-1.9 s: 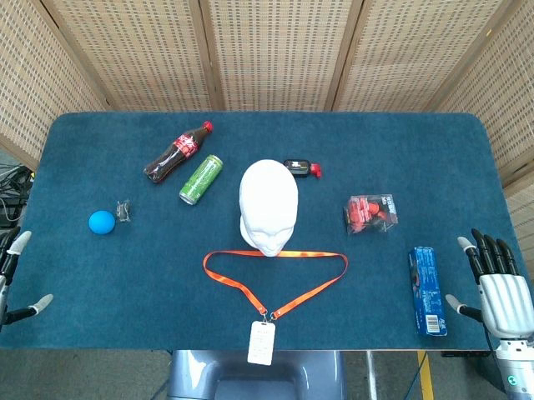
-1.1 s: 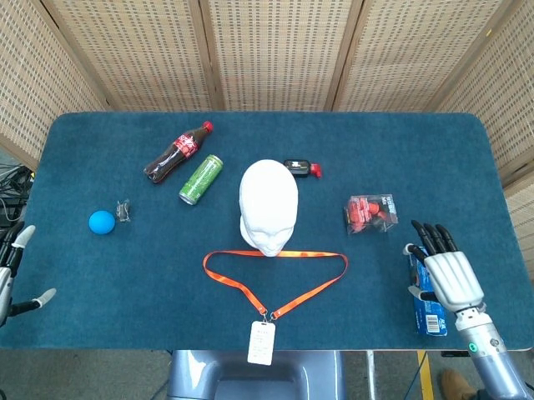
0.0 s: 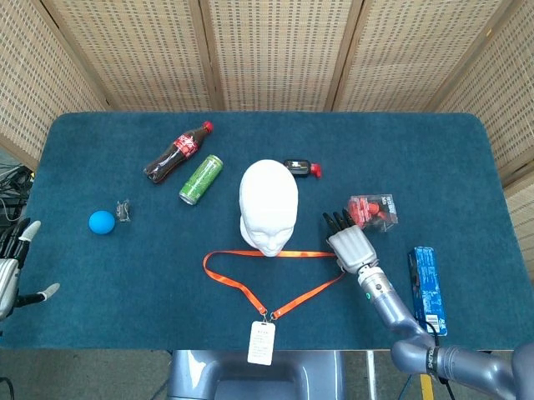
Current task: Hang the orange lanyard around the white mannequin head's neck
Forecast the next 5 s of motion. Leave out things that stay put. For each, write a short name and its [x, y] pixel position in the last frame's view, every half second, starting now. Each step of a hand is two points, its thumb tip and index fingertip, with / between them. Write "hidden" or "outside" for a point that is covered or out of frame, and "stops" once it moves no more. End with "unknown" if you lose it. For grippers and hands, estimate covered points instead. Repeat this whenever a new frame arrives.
left robot hand: [58, 285]/[39, 222] [58, 285]/[39, 222] [58, 285]/[39, 222] [89, 281]/[82, 219] [154, 267]/[159, 227] [203, 254]/[211, 237] [215, 258]/[222, 245] [220, 256]/[224, 249] [219, 256]/[222, 251] [210, 260]/[214, 256] [198, 250]/[199, 244]
right robot hand: [339, 262]/[332, 248] [341, 265]/[334, 251] [339, 264]/[334, 254] [337, 262]/[333, 255] [338, 258]/[335, 253] [340, 256]/[338, 251] [340, 256]/[338, 251] [342, 255]/[339, 250] [340, 257]/[338, 252] [338, 267]/[335, 262] [323, 264]/[321, 258]

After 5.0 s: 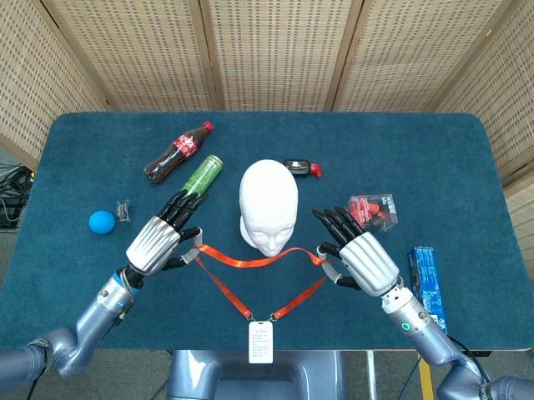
orange lanyard with white badge: [261, 295] [259, 245] [262, 216] [267, 216] [268, 229] [267, 230] [267, 230] [267, 230] [267, 230] [267, 230] [268, 237]
left robot hand: [198, 250]/[199, 244] [193, 221]/[192, 215] [186, 190]/[185, 184] [192, 183]/[186, 147] [195, 184]/[183, 119] [165, 193]/[151, 124] [95, 236]/[80, 170] [71, 275]/[53, 211] [67, 281]/[49, 217] [67, 279]/[50, 214] [70, 279]/[53, 215]
right robot hand: [323, 264]/[321, 258] [323, 231]/[323, 225] [339, 188]/[340, 183] [342, 179]/[348, 149] [345, 183]/[359, 125] [367, 197]/[382, 133] [392, 243]/[397, 185] [376, 292]/[360, 260] [323, 302]/[302, 281] [294, 294]/[275, 275] [294, 297]/[277, 279]

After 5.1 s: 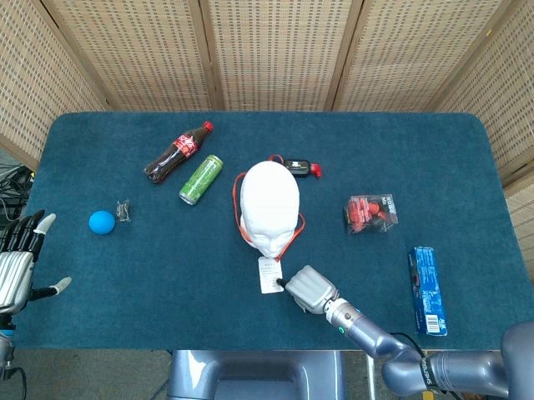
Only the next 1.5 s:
orange lanyard with white badge: [268, 238] [270, 261] stops
left robot hand: [70, 279]/[54, 215] [72, 279]/[56, 216] [71, 281]/[55, 217] [69, 290]/[53, 227]
right robot hand: [295, 298]/[278, 281] [295, 322]/[277, 308] [320, 285]/[302, 267] [429, 275]/[429, 216]

